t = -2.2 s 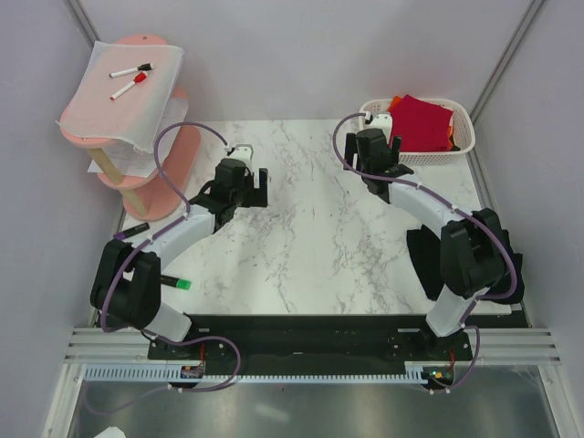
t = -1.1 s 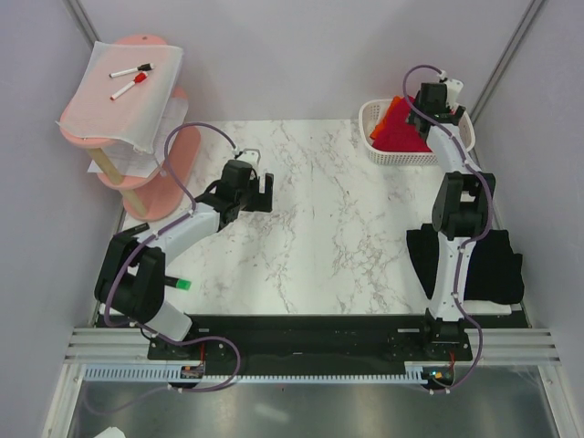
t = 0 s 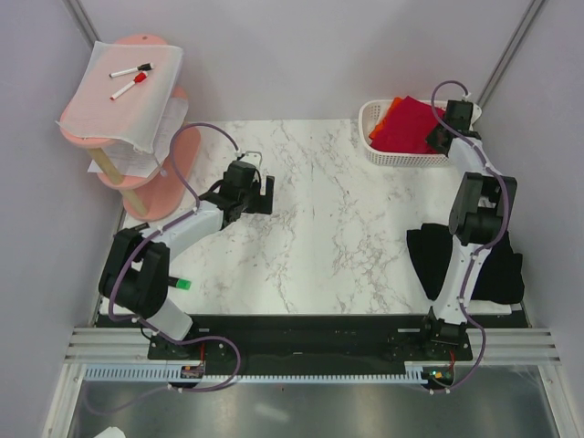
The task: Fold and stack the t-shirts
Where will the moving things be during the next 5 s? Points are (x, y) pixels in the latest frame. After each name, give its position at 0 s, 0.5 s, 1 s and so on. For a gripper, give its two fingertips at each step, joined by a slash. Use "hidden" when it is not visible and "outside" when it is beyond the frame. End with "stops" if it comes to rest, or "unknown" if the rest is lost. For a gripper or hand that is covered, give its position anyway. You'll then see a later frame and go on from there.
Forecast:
crimson t-shirt: (411, 127) (382, 143) (353, 164) (332, 194) (316, 203) (310, 204) (312, 205) (315, 203) (355, 196) (321, 210) (268, 226)
robot's left gripper: (242, 199)/(270, 203) (241, 199)/(269, 202) (234, 195)/(262, 197) (233, 196)/(262, 197) (234, 194)/(262, 194) (246, 198)/(273, 200) (256, 210)/(282, 214) (275, 191)/(275, 191) (360, 166)/(360, 166) (302, 118)/(302, 118) (238, 179)/(238, 179)
robot's right gripper: (430, 142)/(430, 142) (428, 90)/(428, 90) (342, 125)/(342, 125) (321, 192)/(321, 192) (257, 194)/(264, 193) (275, 191)/(299, 189) (293, 162)/(318, 163) (312, 166)/(337, 169) (383, 156)/(408, 167) (394, 165)/(418, 177) (342, 189)/(366, 193)

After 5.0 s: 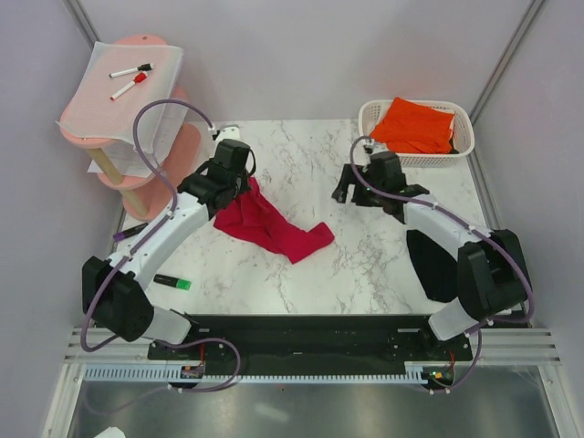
crimson t-shirt: (266, 226) (265, 224) (265, 224) (263, 224) (268, 219) (274, 215) (288, 229) (295, 237) (299, 237) (306, 234) (314, 228)
robot's left gripper: (238, 180)/(238, 180) (232, 175)/(232, 175) (234, 177)/(234, 177) (234, 178)/(234, 178) (226, 175)/(226, 175) (198, 184)/(198, 184) (214, 224)/(214, 224) (202, 224)/(229, 217) (238, 216)/(265, 213) (263, 216)/(263, 216) (245, 227)/(245, 227)
robot's right gripper: (335, 195)/(358, 197) (301, 255)/(322, 247) (293, 269)/(311, 260) (295, 257)/(295, 257) (321, 224)/(321, 224) (360, 208)/(360, 208) (369, 245)/(372, 244) (360, 233)/(385, 229) (358, 222)/(378, 219) (375, 206)/(379, 205) (387, 183)/(387, 183)

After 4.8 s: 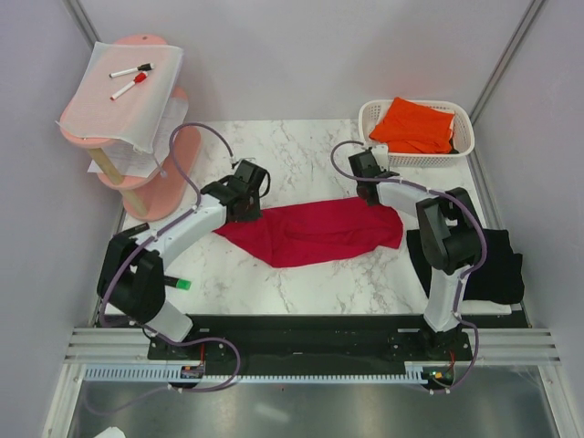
robot's left gripper: (251, 216)/(251, 216) (232, 256)/(232, 256) (221, 239)/(246, 236) (257, 222)/(280, 224) (271, 228)/(293, 232) (271, 229)/(292, 233) (270, 232)/(291, 236) (270, 233)/(291, 238) (270, 234)/(290, 238) (269, 233)/(290, 238) (280, 231)/(301, 237)
robot's right gripper: (382, 194)/(382, 194) (390, 171)/(399, 172) (375, 170)/(403, 174) (380, 185)/(405, 192) (394, 200)/(411, 213) (388, 198)/(400, 210) (392, 198)/(404, 210) (395, 192)/(407, 203) (403, 195)/(406, 198) (408, 192)/(409, 192) (408, 183)/(408, 183)

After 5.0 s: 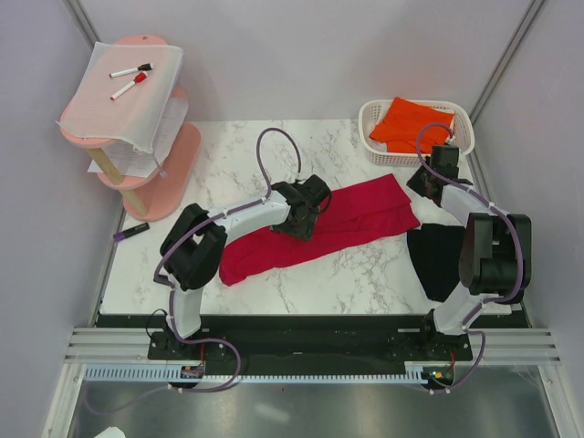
robot's left gripper: (279, 232)/(301, 238) (278, 230)/(298, 237) (284, 233)/(284, 233) (268, 219)/(268, 219) (267, 206)/(267, 206) (262, 206)/(262, 206) (259, 204)/(259, 204) (248, 197)/(248, 197) (244, 211)/(256, 214) (240, 216)/(261, 219) (244, 203)/(264, 202)
robot's right gripper: (409, 183)/(409, 184) (412, 185)/(414, 186) (405, 197)/(408, 199) (383, 200)/(395, 212) (380, 198)/(389, 210) (385, 194)/(393, 204) (393, 185)/(393, 185) (398, 166)/(398, 166) (400, 162)/(400, 162) (403, 162)/(403, 162) (403, 168)/(403, 168)

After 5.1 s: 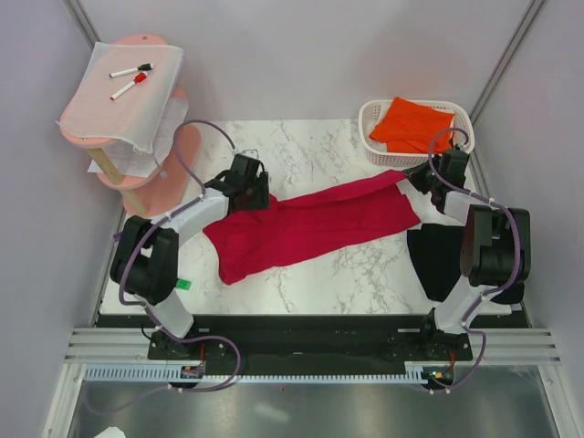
crimson t-shirt: (308, 224) (308, 224) (304, 218) (297, 202) (288, 196) (290, 229) (309, 251) (310, 248) (304, 238) (302, 253) (299, 255)
robot's left gripper: (247, 204)/(266, 203) (250, 208)/(263, 207) (249, 195)/(249, 195) (223, 164)/(223, 164) (170, 157)/(170, 157) (122, 173)/(122, 173) (233, 162)/(233, 162) (256, 160)/(256, 160) (243, 165)/(243, 165) (231, 207)/(231, 207) (225, 223)/(226, 223)
robot's right gripper: (405, 172)/(405, 172) (405, 180)/(405, 180) (405, 178)/(405, 178) (411, 156)/(411, 156) (428, 151)/(428, 151) (458, 170)/(458, 170) (418, 180)/(418, 180) (402, 183)/(402, 183) (401, 170)/(401, 170) (392, 200)/(392, 200) (386, 215)/(386, 215)

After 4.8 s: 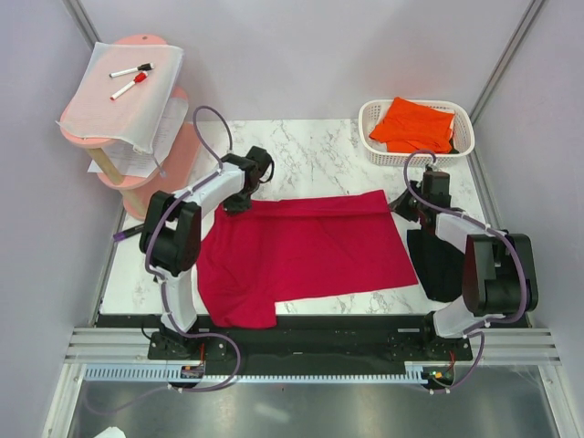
crimson t-shirt: (299, 255) (298, 256) (297, 257) (298, 249) (304, 246) stops
robot's left gripper: (228, 214)/(228, 214) (210, 217)/(237, 216) (220, 204)/(244, 203) (218, 201)/(239, 200) (240, 195)/(240, 195) (227, 216)/(227, 216) (210, 225)/(228, 222) (229, 207)/(243, 205) (242, 213)/(242, 213) (224, 231)/(224, 231) (228, 230)/(228, 230)
robot's right gripper: (390, 206)/(390, 206) (375, 214)/(396, 225) (364, 207)/(364, 207) (366, 196)/(366, 196) (378, 194)/(378, 194) stops

